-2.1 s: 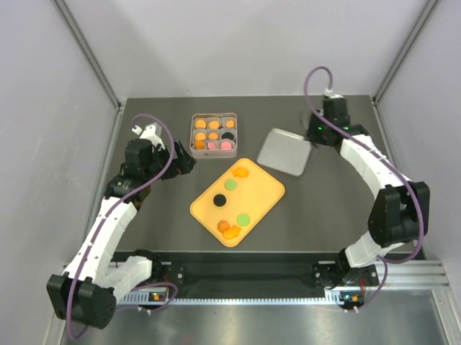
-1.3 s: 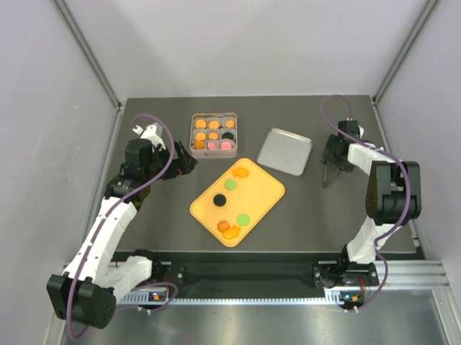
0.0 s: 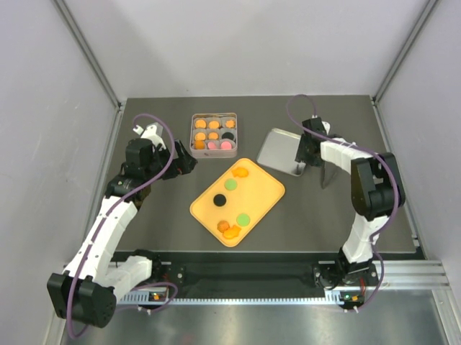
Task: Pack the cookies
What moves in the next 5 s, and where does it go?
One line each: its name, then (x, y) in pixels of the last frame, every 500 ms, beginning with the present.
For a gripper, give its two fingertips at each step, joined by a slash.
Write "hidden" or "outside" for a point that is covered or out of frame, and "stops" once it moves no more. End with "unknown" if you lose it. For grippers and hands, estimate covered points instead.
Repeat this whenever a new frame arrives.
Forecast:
pink tin lid with rabbit picture: (285, 152) (283, 150) (287, 142) (272, 136) (250, 143) (242, 142) (240, 142) (236, 141) (237, 140) (238, 137) (238, 133)
robot's left gripper: (174, 167)/(196, 161) (175, 166)/(197, 161) (191, 164)/(210, 157) (208, 148)/(226, 141) (214, 139)/(232, 132) (224, 140)/(233, 136) (228, 139)/(230, 138) (223, 135)/(225, 133) (224, 134)/(225, 133) (223, 133)/(225, 131) (208, 115)/(221, 103)
robot's right gripper: (301, 161)/(311, 164) (304, 158)/(305, 158) (311, 145)/(311, 145) (297, 138)/(298, 138) (276, 143)/(276, 143) (267, 140)/(267, 140) (263, 139)/(275, 140) (237, 168)/(255, 150) (232, 168)/(246, 148) (238, 152)/(241, 147) (240, 147)/(241, 146)

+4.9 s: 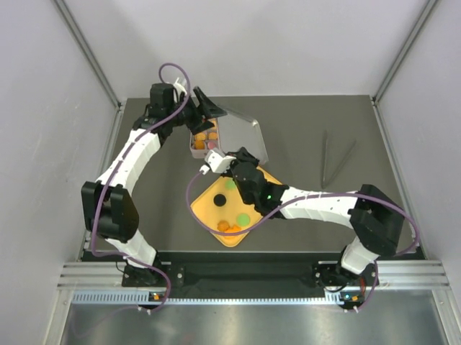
pink tin lid with rabbit picture: (241, 136) (221, 118) (216, 118) (213, 120) (213, 123) (212, 124) (212, 127) (212, 129) (216, 129) (217, 129) (220, 129)
robot's left gripper: (213, 124)/(225, 112) (176, 90)/(190, 77) (173, 112)/(188, 100) (179, 122)/(194, 112) (181, 127)/(195, 118) (182, 133)/(196, 123) (184, 135)/(198, 125) (187, 136)/(200, 127) stops
robot's right gripper: (241, 149)/(242, 147) (233, 135)/(234, 133) (228, 113)/(229, 113) (223, 121)/(223, 122) (223, 121)/(223, 121) (220, 123)/(221, 123) (220, 127)/(221, 127) (222, 127)/(222, 130) (225, 126)/(226, 131) (227, 127)/(228, 131) (228, 126)/(230, 132)

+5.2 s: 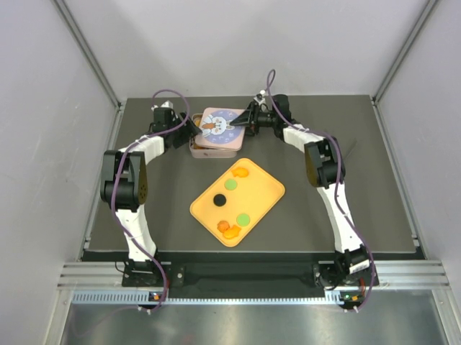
robot's left gripper: (188, 140)/(201, 131) (188, 140)/(201, 132) (188, 140)/(201, 131) (189, 139)/(202, 130) (190, 138)/(202, 130) (190, 139)/(203, 130) (190, 139)/(203, 130) (191, 140)/(202, 133) (192, 143)/(202, 136) (192, 145)/(202, 138) (193, 146)/(199, 141)
robot's right gripper: (230, 125)/(233, 132) (233, 126)/(236, 132) (238, 132)/(244, 139) (238, 132)/(243, 138) (234, 132)/(240, 136) (231, 134)/(238, 137) (228, 135)/(238, 136) (223, 137)/(237, 136) (222, 140)/(237, 136) stops

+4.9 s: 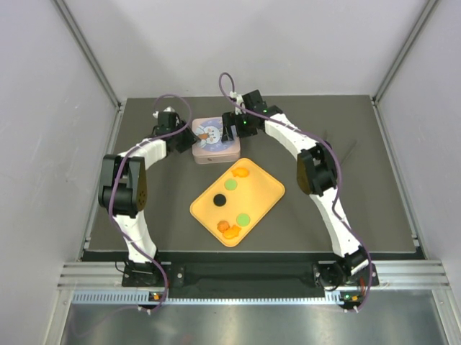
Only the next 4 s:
robot's left gripper: (193, 146)/(200, 141) (191, 146)/(198, 141) (189, 144)/(197, 139) (191, 143)/(199, 137) (191, 143)/(199, 137) (190, 143)/(200, 137) (182, 128)/(198, 119) (171, 140)/(189, 134) (170, 152)/(189, 147)
robot's right gripper: (222, 142)/(238, 138) (226, 144)/(237, 142) (229, 144)/(236, 144) (236, 134)/(248, 140) (233, 125)/(243, 131) (235, 125)/(242, 130) (243, 102)/(260, 108) (289, 120)/(311, 123) (293, 128)/(316, 131)

